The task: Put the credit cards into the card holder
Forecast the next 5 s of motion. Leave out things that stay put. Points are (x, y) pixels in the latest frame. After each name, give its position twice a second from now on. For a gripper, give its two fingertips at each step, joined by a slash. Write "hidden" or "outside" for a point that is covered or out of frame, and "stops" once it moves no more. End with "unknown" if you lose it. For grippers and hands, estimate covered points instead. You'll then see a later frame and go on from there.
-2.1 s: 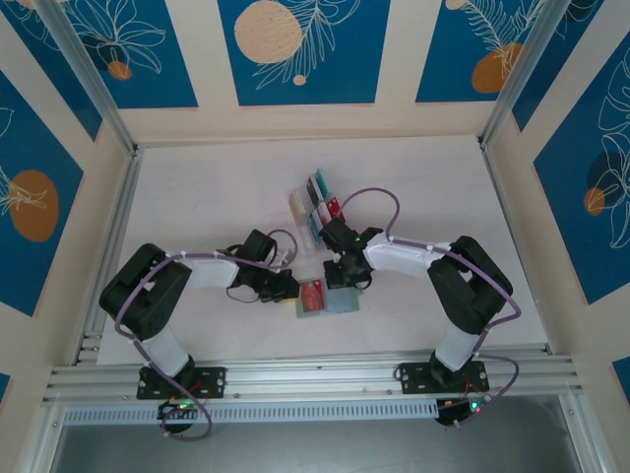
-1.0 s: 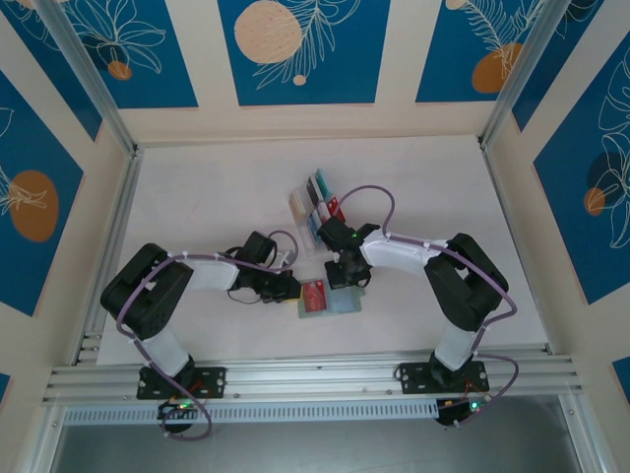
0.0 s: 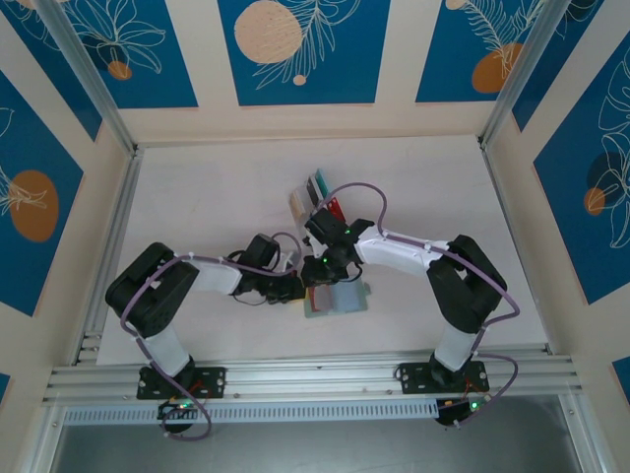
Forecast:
red credit card: (336, 212) (336, 212) (336, 212) (336, 212) (336, 213) (335, 214) (334, 214) (333, 213) (335, 208) (351, 195) (345, 275)
robot's left gripper: (308, 298)/(309, 298) (305, 296)/(306, 296) (290, 298)/(291, 297) (287, 280)/(289, 279) (289, 269)/(292, 268) (289, 268)/(292, 268) (290, 269)/(292, 268) (289, 269)/(292, 269) (289, 271)/(292, 270) (293, 280)/(296, 280) (308, 291)/(312, 290)
robot's right gripper: (308, 284)/(314, 283) (310, 272)/(320, 272) (312, 296)/(317, 296) (320, 259)/(333, 258) (339, 212)/(353, 213) (335, 210)/(343, 210) (329, 208)/(335, 208) (330, 213)/(334, 213) (334, 209)/(334, 209) (353, 194)/(353, 194) (348, 273)/(348, 273)

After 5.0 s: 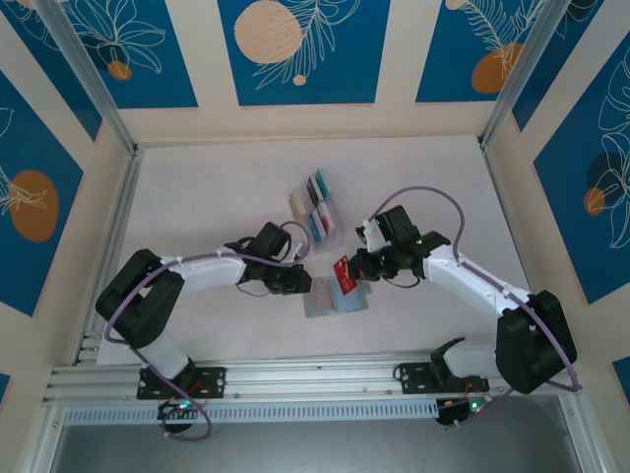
red credit card: (345, 275) (339, 290) (339, 291) (338, 291) (336, 291) (334, 291) (333, 291) (331, 293) (327, 296) stops
robot's right gripper: (348, 273)/(348, 273) (342, 287)/(342, 287) (344, 290)/(344, 290) (342, 290)/(342, 290) (338, 289)/(339, 289) (336, 289)/(336, 290) (335, 291)/(337, 291) (332, 292)/(338, 293) (328, 295)/(333, 296) (322, 296)/(330, 296) (322, 296)/(335, 296)

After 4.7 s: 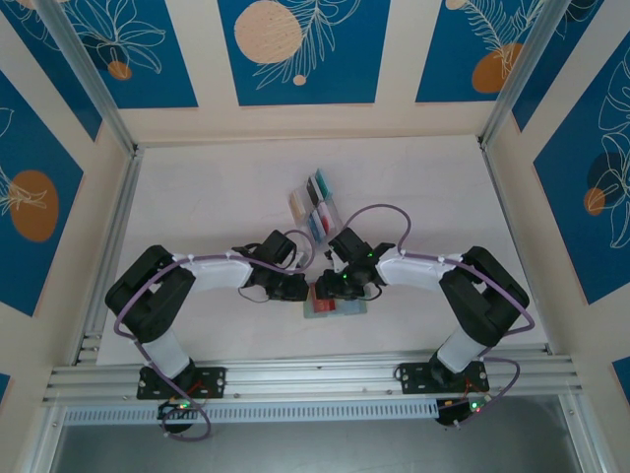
green card holder with clear sleeves: (335, 298) (335, 298) (335, 299) (335, 298) (335, 298) (335, 298) (335, 298) (333, 298) (327, 299) stops
red credit card: (324, 297) (322, 297) (319, 298) (320, 298) (320, 298) (320, 298) (320, 298) (318, 298) (312, 299) stops
robot's left gripper: (305, 299)/(306, 299) (305, 299)/(307, 299) (305, 299)/(307, 299) (305, 299)/(307, 299) (305, 299)/(307, 299) (305, 300)/(307, 300) (305, 300)/(307, 300) (303, 298)/(305, 298) (295, 299)/(298, 299) (291, 300)/(294, 299) (278, 286)/(286, 284)
robot's right gripper: (319, 296)/(331, 297) (325, 297)/(334, 297) (323, 300)/(331, 300) (338, 287)/(350, 286) (343, 288)/(354, 286) (347, 287)/(347, 287) (327, 283)/(329, 283) (306, 284)/(319, 285) (304, 277)/(318, 276) (303, 302)/(308, 302) (316, 274)/(327, 275)

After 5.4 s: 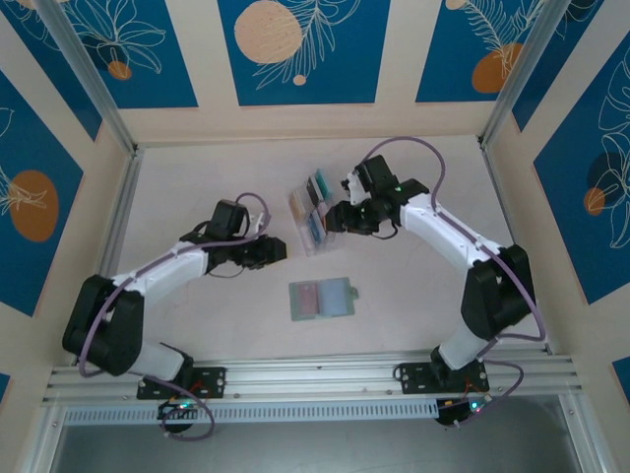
robot's left gripper: (282, 258)/(288, 255) (298, 241)/(304, 238) (302, 241)/(307, 238) stops
robot's right gripper: (328, 228)/(343, 229) (323, 218)/(337, 219) (316, 216)/(329, 216) (313, 220)/(325, 219) (311, 219)/(324, 218) (312, 214)/(322, 213) (315, 212)/(325, 212) (311, 220)/(322, 219) (311, 220)/(321, 219) (314, 217)/(320, 217) (316, 215)/(319, 215)

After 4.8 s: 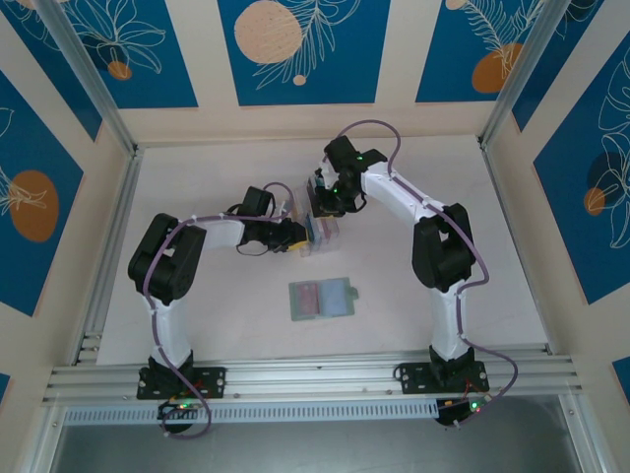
white card with red circles: (323, 221) (323, 220) (323, 217) (325, 211) (329, 243) (333, 285) (324, 295) stops
robot's left gripper: (305, 243)/(309, 240) (305, 243)/(309, 240) (304, 242)/(309, 240) (298, 237)/(302, 234) (289, 251)/(294, 249) (298, 288)/(304, 287) (301, 299)/(306, 298) stops
robot's right gripper: (316, 217)/(320, 217) (318, 215)/(319, 215) (323, 211)/(323, 211) (327, 203)/(328, 203) (336, 217)/(337, 217) (337, 277)/(337, 277) (326, 287)/(326, 287) (330, 285)/(330, 285) (328, 285)/(328, 285) (325, 289)/(328, 288) (326, 292)/(326, 292)

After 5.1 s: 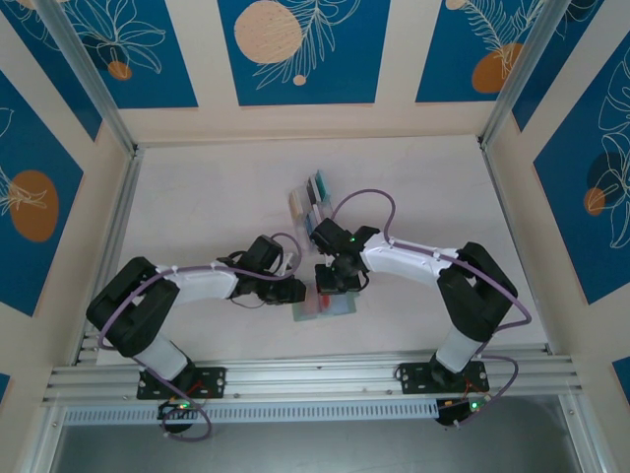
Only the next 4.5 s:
white card with red circles: (324, 296) (331, 283) (328, 292) (326, 299) (325, 299) (325, 298) (324, 297) (323, 296) stops
robot's left gripper: (300, 299)/(306, 299) (295, 298)/(301, 298) (290, 304)/(295, 304) stops

